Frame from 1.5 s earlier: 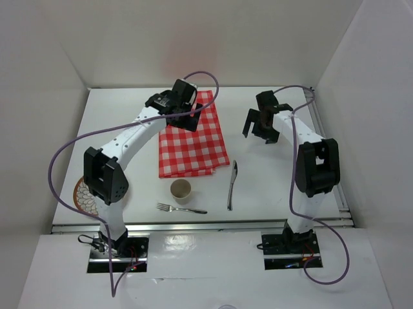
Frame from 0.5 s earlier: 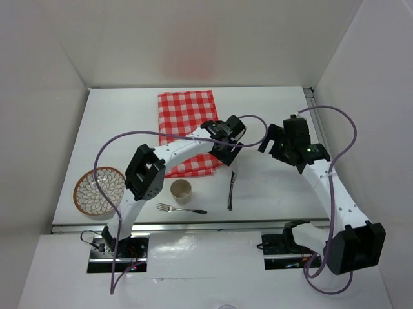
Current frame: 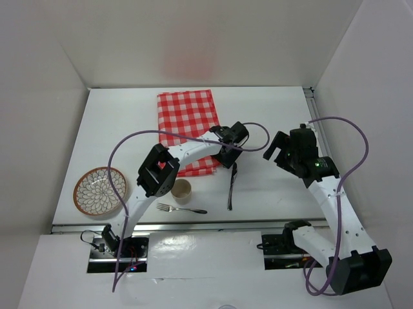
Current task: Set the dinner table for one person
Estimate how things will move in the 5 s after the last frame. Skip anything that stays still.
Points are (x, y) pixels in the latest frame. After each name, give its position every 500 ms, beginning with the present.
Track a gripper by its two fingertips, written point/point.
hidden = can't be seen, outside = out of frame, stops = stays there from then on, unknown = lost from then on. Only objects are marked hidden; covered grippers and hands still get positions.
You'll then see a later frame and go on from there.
red checkered cloth: (189, 134) (192, 136) (195, 137) (196, 139) (196, 139) (194, 138) (182, 104) (182, 96) (196, 109) (197, 90) (192, 79)
robot's left gripper: (213, 157)/(224, 166) (219, 151)/(219, 151) (192, 115)/(192, 115) (183, 120)/(183, 120) (183, 122)/(183, 122) (180, 119)/(180, 119) (148, 83)/(148, 83) (124, 81)/(124, 81) (122, 61)/(122, 61) (134, 52)/(134, 52) (128, 65)/(128, 65)
robot's right gripper: (266, 154)/(285, 165) (261, 157)/(280, 167) (237, 169)/(253, 176) (222, 169)/(232, 177) (213, 168)/(223, 181) (214, 169)/(219, 176) (232, 107)/(232, 107) (262, 81)/(262, 81) (272, 54)/(272, 54) (262, 43)/(262, 43) (260, 59)/(260, 59)

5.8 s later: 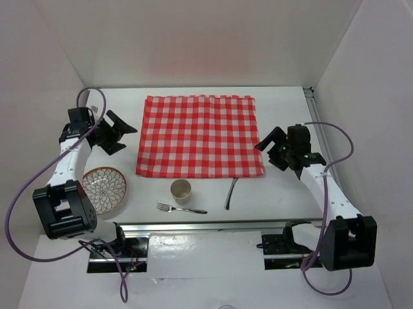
beige cup: (181, 191) (181, 191) (181, 191) (181, 191) (181, 191) (181, 191) (181, 182) (221, 125) (245, 106) stops
robot's left gripper: (125, 145)/(135, 131) (150, 139)/(150, 139) (151, 159)/(151, 159) (150, 160)/(150, 160) (142, 132)/(147, 130) (132, 124)/(140, 120) (132, 127)/(139, 123) (132, 127)/(139, 123) (134, 132)/(141, 128) stops
robot's right gripper: (256, 147)/(269, 160) (249, 145)/(249, 145) (248, 160)/(248, 160) (248, 161)/(249, 161) (220, 134)/(235, 136) (178, 184)/(195, 177) (190, 181)/(190, 181) (232, 90)/(233, 90) (254, 107)/(254, 107) (254, 108)/(254, 108) (250, 106)/(255, 107)

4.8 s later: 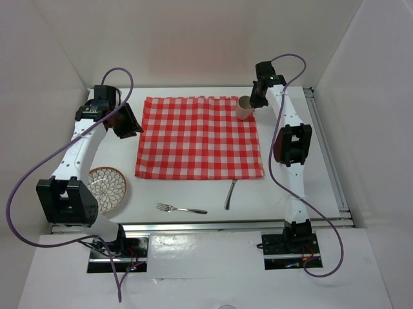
floral patterned plate: (100, 191) (100, 191) (100, 191) (100, 191) (100, 191) (100, 192) (101, 190) (118, 165) (148, 123) (192, 132) (196, 132)
robot's left gripper: (135, 134)/(142, 130) (136, 135)/(142, 131) (122, 136)/(130, 132) (101, 147)/(111, 139) (102, 122)/(116, 111) (105, 127)/(120, 117) (106, 129)/(121, 119) (109, 119)/(124, 110) (112, 115)/(127, 106) (122, 128)/(135, 120) (127, 134)/(140, 126)
robot's right gripper: (253, 107)/(253, 107) (241, 101)/(258, 106) (242, 70)/(262, 76) (171, 145)/(189, 141) (125, 189)/(140, 184) (117, 190)/(129, 189) (122, 193)/(122, 193) (136, 166)/(137, 166) (167, 127)/(168, 128) (206, 139)/(208, 140) (211, 139)/(212, 140)

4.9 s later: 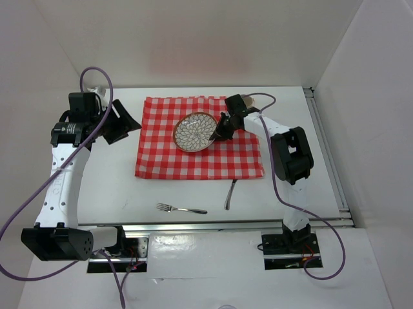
silver fork: (181, 209) (181, 209) (181, 209) (181, 209) (181, 209) (181, 209) (181, 207) (178, 198) (168, 148) (162, 141) (162, 138)
robot's left gripper: (127, 134)/(140, 126) (129, 134)/(142, 126) (146, 168)/(159, 163) (157, 197)/(169, 191) (124, 142)/(137, 131) (112, 149)/(125, 138) (104, 146)/(116, 134) (104, 141)/(115, 129) (100, 136)/(112, 124) (103, 140)/(114, 128) (105, 142)/(115, 130)
robot's right gripper: (211, 139)/(212, 139) (207, 137)/(218, 145) (214, 123)/(231, 132) (207, 155)/(225, 153) (187, 220)/(198, 205) (181, 212)/(188, 200) (181, 209)/(185, 203) (178, 198)/(178, 198) (166, 142)/(166, 142) (162, 143)/(162, 143) (164, 137)/(164, 137)

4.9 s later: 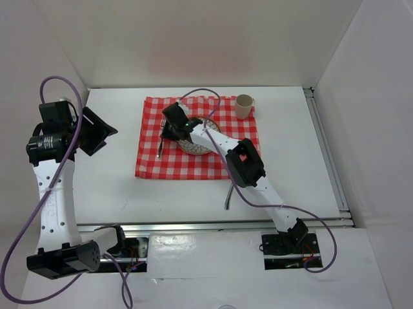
silver table knife: (233, 185) (233, 185) (233, 185) (233, 185) (233, 185) (232, 184) (234, 185) (261, 190) (270, 178) (259, 151) (240, 146)
robot's left gripper: (104, 142)/(115, 130) (105, 142)/(116, 130) (105, 142)/(116, 130) (109, 142)/(120, 131) (113, 144)/(123, 132) stops
robot's right gripper: (163, 136)/(163, 136) (158, 136)/(166, 139) (153, 130)/(163, 132) (192, 149)/(209, 152) (228, 186)/(240, 189) (225, 183)/(234, 186) (232, 185)/(233, 185) (261, 191)/(262, 192) (271, 177)/(272, 178) (259, 152)/(260, 152) (241, 147)/(242, 147)

